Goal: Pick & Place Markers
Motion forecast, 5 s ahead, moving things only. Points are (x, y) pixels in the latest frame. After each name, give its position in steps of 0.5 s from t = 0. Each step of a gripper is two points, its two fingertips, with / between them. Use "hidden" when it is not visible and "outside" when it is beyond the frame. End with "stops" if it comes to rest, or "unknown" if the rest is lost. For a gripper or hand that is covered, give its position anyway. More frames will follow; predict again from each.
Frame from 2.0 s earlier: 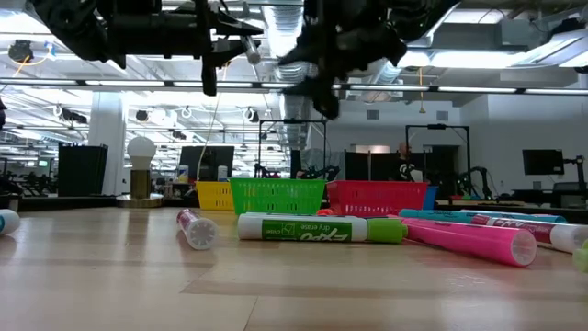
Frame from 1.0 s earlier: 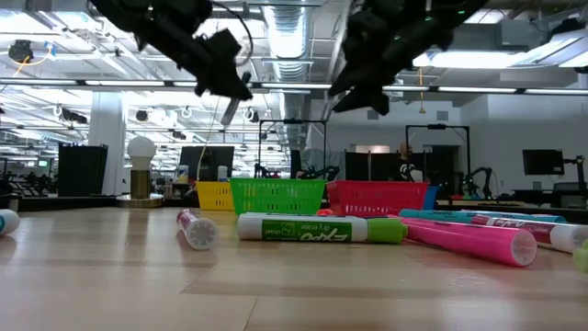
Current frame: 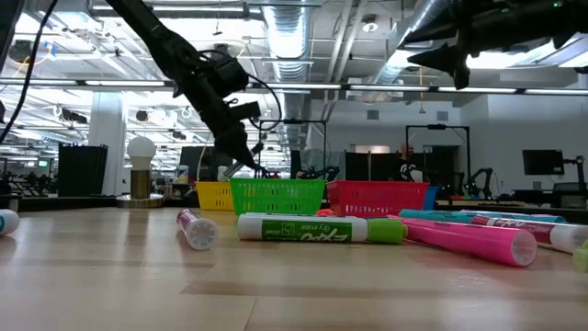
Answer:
black-capped white marker: (243, 161) (232, 169) (226, 174) hidden hidden hidden hidden hidden hidden hidden hidden
robot's left gripper: (253, 166)/(254, 167) (241, 182)/(240, 183) (246, 187)/(245, 189) (247, 186)/(245, 189) (253, 178)/(251, 184) (251, 172)/(250, 177) (243, 99)/(246, 96) (226, 40)/(232, 22) (101, 58)/(124, 39) outside outside

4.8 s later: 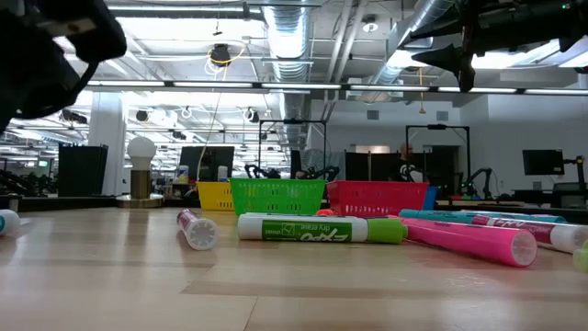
teal dry-erase marker: (6, 222) (4, 222) (4, 222) (4, 222) (50, 183) (165, 86) (213, 77) (236, 87) (254, 126) (244, 161) (240, 177)
robot's left gripper: outside outside outside outside outside (188, 84)/(193, 76) (220, 83)/(223, 79) (238, 87)/(241, 86) (254, 127)/(256, 128) (246, 163)/(246, 164) (239, 181)/(238, 183)

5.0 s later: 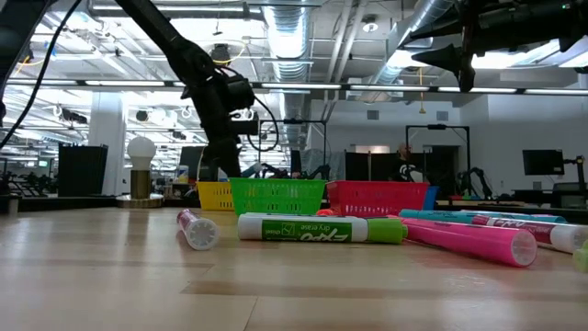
robot's left gripper: (239, 181)/(238, 183) (237, 182)/(237, 183) (238, 182)/(236, 183) (237, 179)/(235, 183) (249, 107)/(253, 106) (270, 51)/(277, 36) (268, 73)/(284, 52) (195, 154)/(219, 145) (174, 188)/(204, 173) (165, 187)/(198, 171) (175, 218)/(210, 202)

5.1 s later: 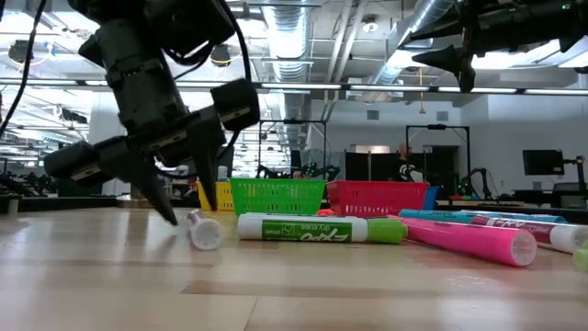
magenta dry-erase marker: (203, 229) (198, 229) (174, 229) (187, 162) (219, 87) (235, 86) (242, 119) (249, 151) (243, 169) stops
robot's left gripper: (174, 226)/(210, 211) (167, 237)/(203, 223) (174, 237)/(188, 232) (190, 191)/(202, 184) (237, 71)/(242, 63) (239, 70)/(243, 64) (251, 96)/(254, 94) (258, 142)/(260, 143) (250, 165)/(251, 165) (248, 168)/(249, 168) (248, 168)/(249, 170)

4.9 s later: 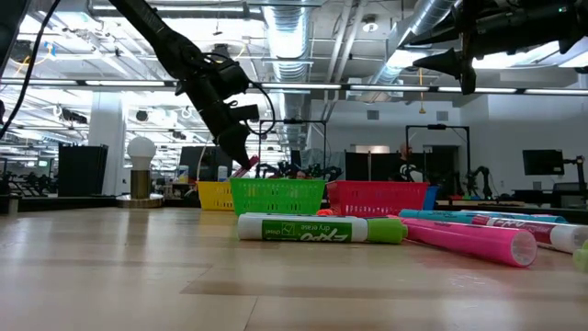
robot's left gripper: (248, 167)/(249, 169) (244, 161)/(246, 163) (254, 60)/(257, 52) (247, 40)/(250, 22) (238, 77)/(242, 57) (227, 144)/(232, 132) (193, 155)/(194, 147) (173, 132)/(173, 122) (167, 130)/(165, 120) (168, 129)/(165, 120) (171, 124)/(169, 115)
robot's right gripper: (408, 47)/(411, 64) (408, 46)/(411, 64) (408, 45)/(410, 62) (412, 32)/(410, 52) outside/(425, 19) outside (529, 13)/(524, 44) (536, 64)/(550, 88) (501, 154)/(527, 167) (520, 162)/(546, 169) (521, 210)/(547, 214)

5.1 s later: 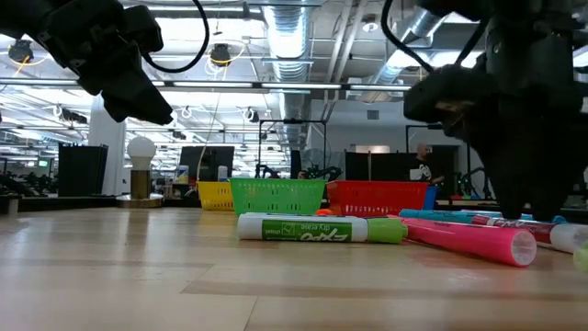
red dry-erase marker: (531, 232) (534, 232) (508, 179) (362, 51) (303, 7) hidden hidden hidden hidden (244, 3) (258, 26)
robot's left gripper: (172, 124)/(170, 114) (174, 122)/(170, 113) (185, 106)/(182, 94) (221, 34)/(218, 10) outside (238, 4)/outside (251, 2)/outside outside outside outside (268, 24)/(270, 16)
robot's right gripper: (517, 220)/(543, 223) (531, 248)/(555, 249) (501, 190)/(511, 192) (344, 44)/(350, 51) (287, 2)/(290, 11) outside outside outside outside outside/(282, 22) (387, 40)/(380, 54)

